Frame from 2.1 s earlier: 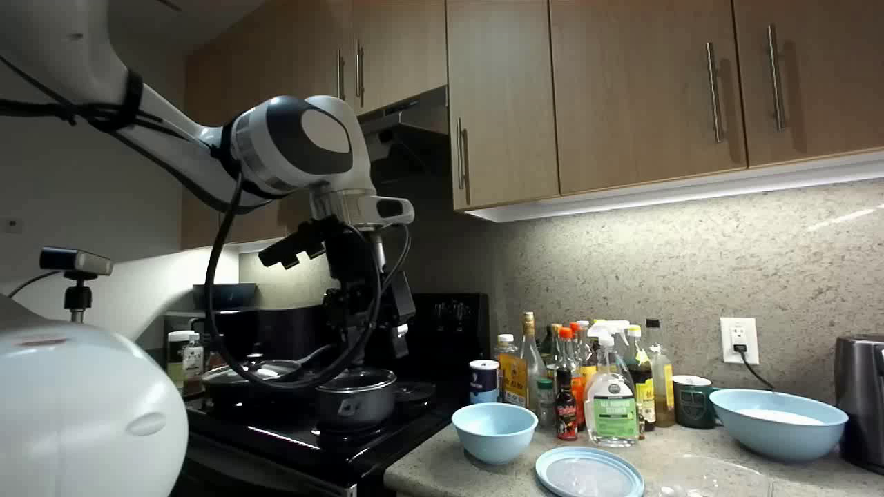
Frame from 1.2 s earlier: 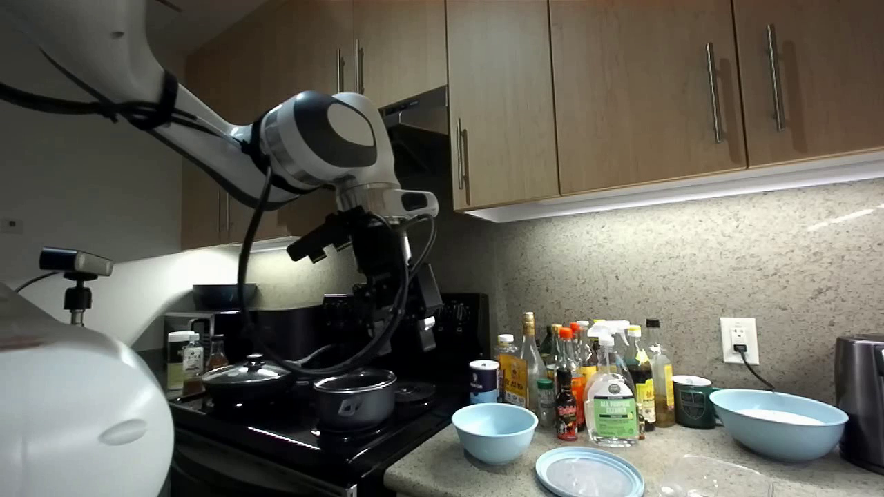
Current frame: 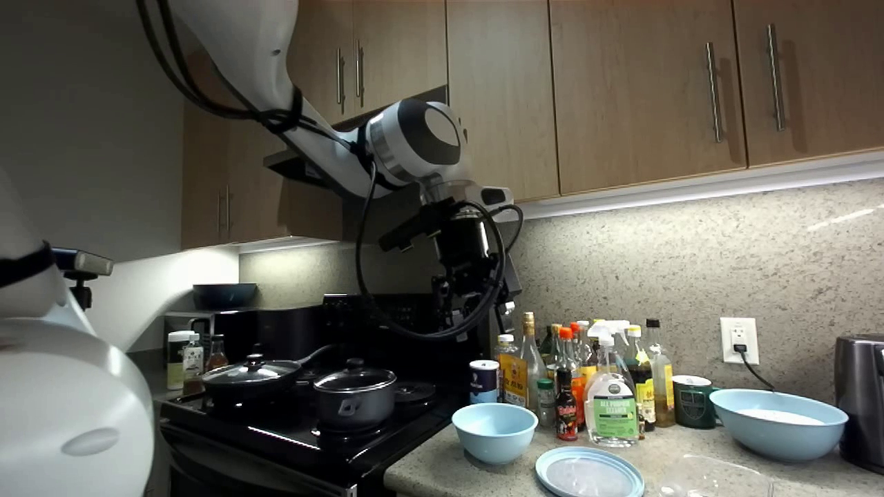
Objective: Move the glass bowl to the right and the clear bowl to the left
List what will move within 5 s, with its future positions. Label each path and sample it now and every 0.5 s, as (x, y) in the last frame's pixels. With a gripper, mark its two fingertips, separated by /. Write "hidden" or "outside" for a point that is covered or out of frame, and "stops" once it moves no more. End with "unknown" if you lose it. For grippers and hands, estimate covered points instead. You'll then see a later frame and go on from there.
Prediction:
gripper: (508, 333)/(465, 340) (560, 365)/(517, 367) (570, 375)/(526, 376) (581, 391)/(538, 391) (542, 371)/(504, 376) (522, 379)/(488, 377) (510, 407)/(485, 396) (526, 416)/(506, 402) (540, 431)/(521, 415) (543, 438)/(525, 423) (540, 436)/(531, 429)

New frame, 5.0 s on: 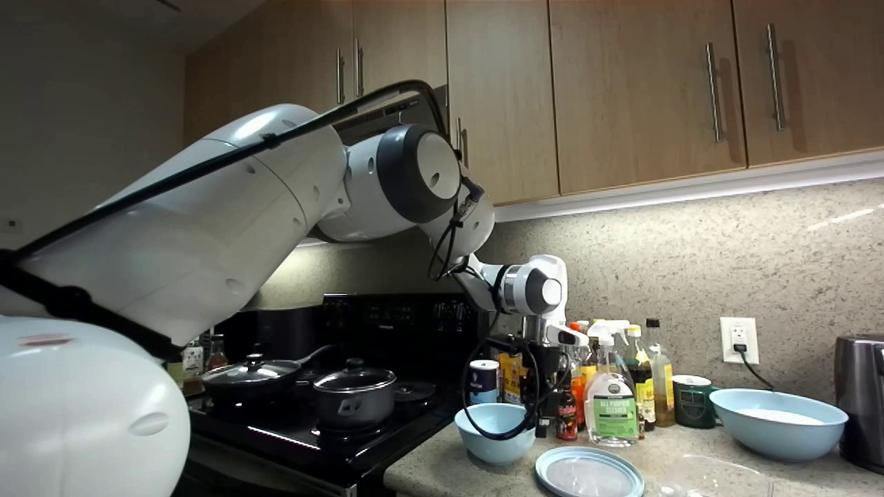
small light blue bowl: (495, 432) (495, 432) (496, 432) (501, 431) (517, 427) (537, 428) (557, 429) (573, 426) (617, 401) (646, 387) (658, 394)
gripper: (540, 436)/(531, 429) (535, 432)/(524, 425) (544, 443)/(521, 430) (547, 452)/(529, 443) (542, 442)/(537, 439) (534, 411)/(533, 410) (553, 421)/(552, 420) (561, 434)/(561, 433) (606, 403)/(607, 402) (631, 395)/(633, 394) (636, 401)/(638, 400)

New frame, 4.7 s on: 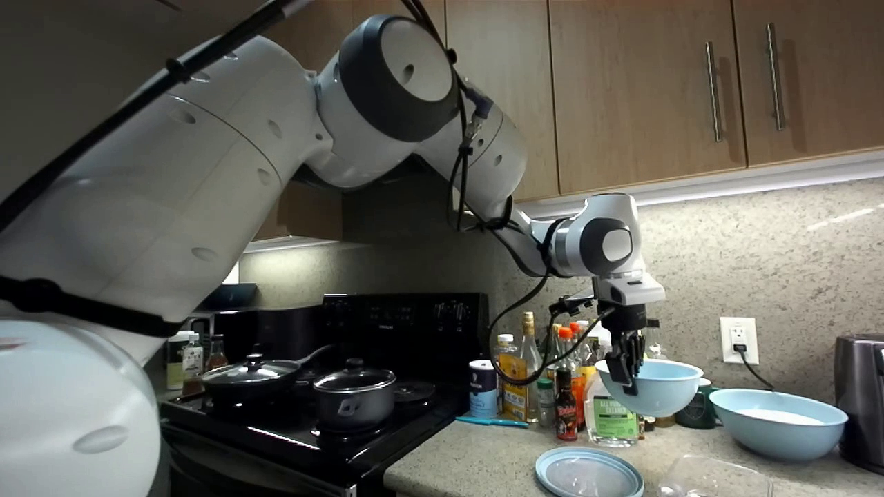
small light blue bowl: (649, 387) (662, 398) (660, 411) (656, 423) (655, 435) stops
gripper: (631, 396)/(632, 394) (645, 406)/(647, 405) (659, 415)/(660, 414) (642, 428)/(643, 426) (640, 429)/(644, 425) (637, 421)/(649, 417) (650, 412)/(673, 418) (677, 426)/(689, 429) (690, 439)/(698, 440) (692, 442)/(680, 441) (690, 443)/(665, 441)

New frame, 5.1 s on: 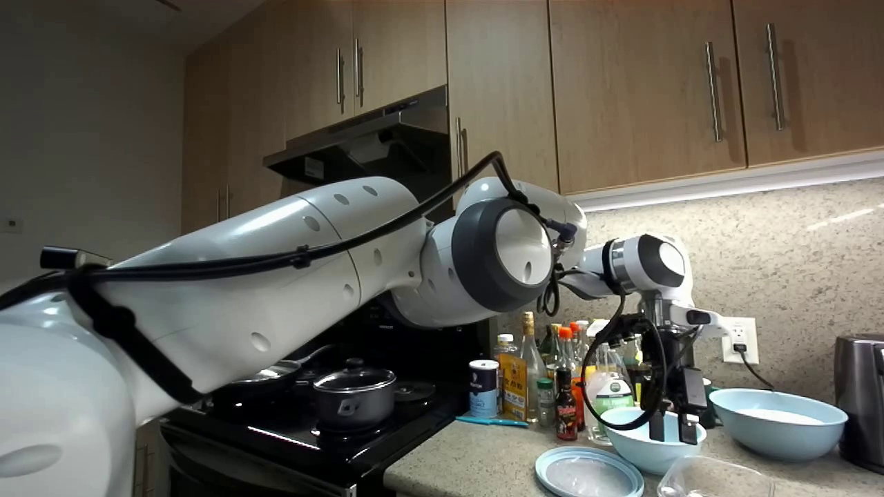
clear plastic container: (714, 489) (714, 489) (714, 489) (714, 489) (714, 489) (715, 490) (721, 495) (716, 494) (689, 469) (658, 437) (611, 421)
gripper: (688, 444)/(660, 442) (691, 468)/(650, 461) (689, 460)/(642, 461) (656, 473)/(611, 478) (665, 486)/(620, 489) outside outside outside (615, 438)/(611, 438) (594, 413)/(591, 413) (565, 413)/(562, 413)

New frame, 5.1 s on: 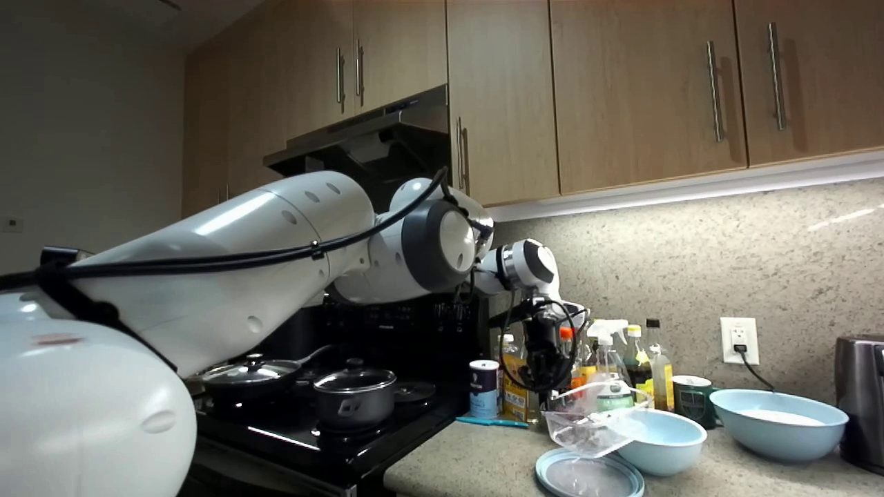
clear plastic container: (597, 418) (579, 417) (551, 419) (513, 425) (507, 434) (497, 449) stops
gripper: (551, 412)/(548, 412) (533, 412)/(530, 413) (513, 414)/(510, 415) (471, 424)/(468, 425) (475, 429)/(471, 430) (466, 433)/(458, 434) (477, 423)/(450, 427) (516, 410)/(481, 423) (535, 413)/(501, 426) (560, 427)/(529, 435) (598, 472)/(568, 470)

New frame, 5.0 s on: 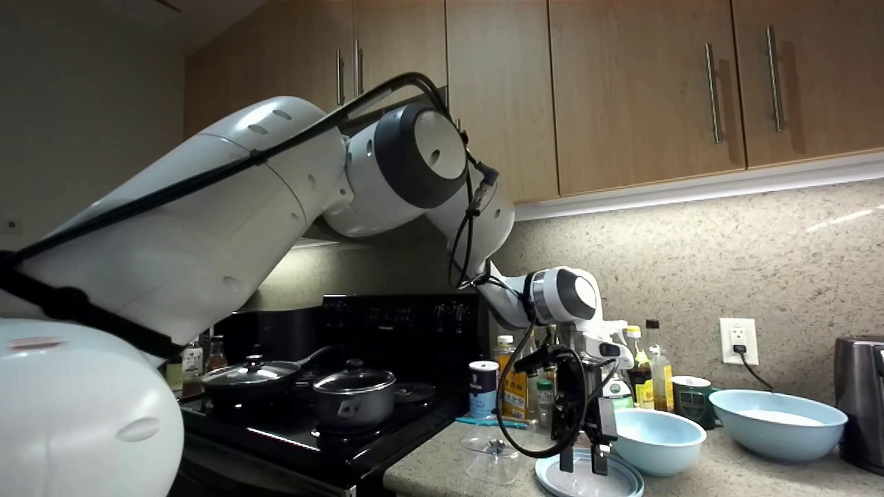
gripper: (598, 472)/(568, 470) (600, 452)/(574, 444) (634, 427)/(616, 411) (638, 429)/(620, 413) (685, 448)/(655, 434) (685, 449)/(654, 434) (685, 442)/(654, 429) (683, 459)/(652, 448) (683, 459)/(651, 451) (688, 426)/(655, 416) (688, 427)/(654, 416)

